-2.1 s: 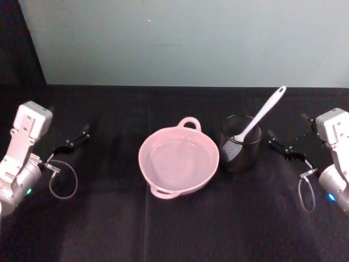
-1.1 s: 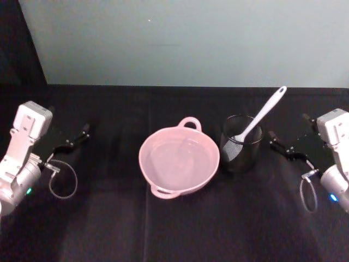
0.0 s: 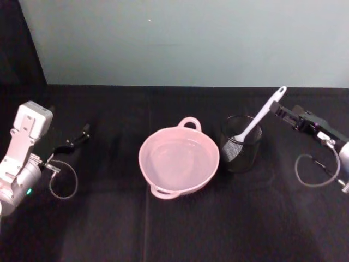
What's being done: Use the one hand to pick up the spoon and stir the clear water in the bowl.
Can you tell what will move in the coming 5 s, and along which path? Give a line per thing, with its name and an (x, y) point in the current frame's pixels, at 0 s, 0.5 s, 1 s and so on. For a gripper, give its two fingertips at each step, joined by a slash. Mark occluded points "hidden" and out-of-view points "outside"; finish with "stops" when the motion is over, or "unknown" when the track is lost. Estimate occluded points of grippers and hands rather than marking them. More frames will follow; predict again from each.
white silicone spoon: (253, 124) (253, 124) (253, 124) (253, 124) (253, 121) (257, 107) (248, 87) (207, 94) (182, 121) (169, 130) (173, 130)
robot's right gripper: (271, 106)/(293, 109) (257, 99)/(277, 104) (259, 99)/(276, 103) (264, 100)/(272, 102) (268, 102)/(271, 102) (270, 83)/(273, 82) (262, 56)/(266, 53) (199, 70)/(202, 66) (179, 102)/(182, 98) (164, 119)/(167, 115) (174, 96)/(178, 93)

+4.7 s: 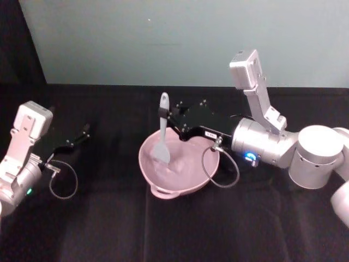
white silicone spoon: (162, 130) (181, 130) (176, 140) (169, 125) (189, 124) (172, 136) (171, 121) (191, 121) (173, 140) (167, 126) (192, 117)
robot's right gripper: (160, 112)/(163, 109) (184, 96)/(187, 93) (173, 125)/(176, 121) (157, 109)/(160, 106) (188, 103)/(191, 99) (170, 118)/(174, 115) (161, 101)/(165, 98) (190, 98)/(194, 94) (172, 123)/(176, 120) (154, 106)/(158, 103) (189, 90)/(193, 88)

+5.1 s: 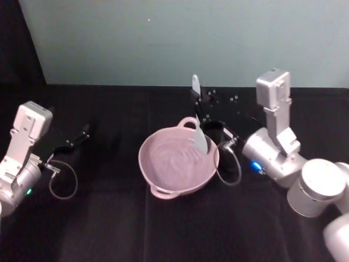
white silicone spoon: (198, 116) (178, 148) (160, 140) (180, 132) (195, 131) (204, 138) (185, 141) (162, 138) (178, 123) (184, 131) (164, 139)
robot's right gripper: (193, 94)/(197, 92) (170, 127)/(173, 124) (150, 117)/(153, 114) (172, 97)/(175, 95) (186, 113)/(190, 110) (204, 120)/(208, 117) (182, 119)/(185, 116) (160, 120)/(163, 116) (177, 100)/(181, 97) (184, 114)/(187, 110) (156, 122)/(159, 119)

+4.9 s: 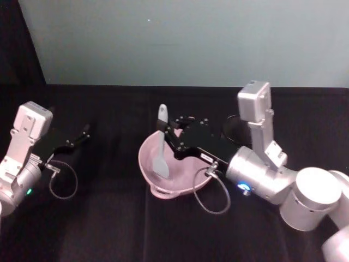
white silicone spoon: (161, 143) (173, 122) (193, 129) (180, 127) (176, 123) (200, 116) (217, 91) (252, 86) (260, 101) (253, 117) (252, 123)
robot's right gripper: (159, 124)/(162, 121) (168, 102)/(172, 99) (188, 110)/(192, 107) (159, 124)/(163, 120) (170, 101)/(175, 98) (198, 95)/(202, 93) (218, 67)/(222, 65) (277, 45)/(281, 45) (276, 71)/(279, 71) (265, 91)/(268, 92) (265, 95)/(267, 96)

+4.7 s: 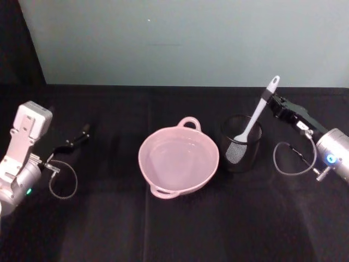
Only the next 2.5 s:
robot's right gripper: (264, 94)/(267, 95) (264, 95)/(267, 95) (258, 93)/(270, 95) (254, 96)/(276, 96) (264, 112)/(293, 98) (291, 121)/(326, 105)

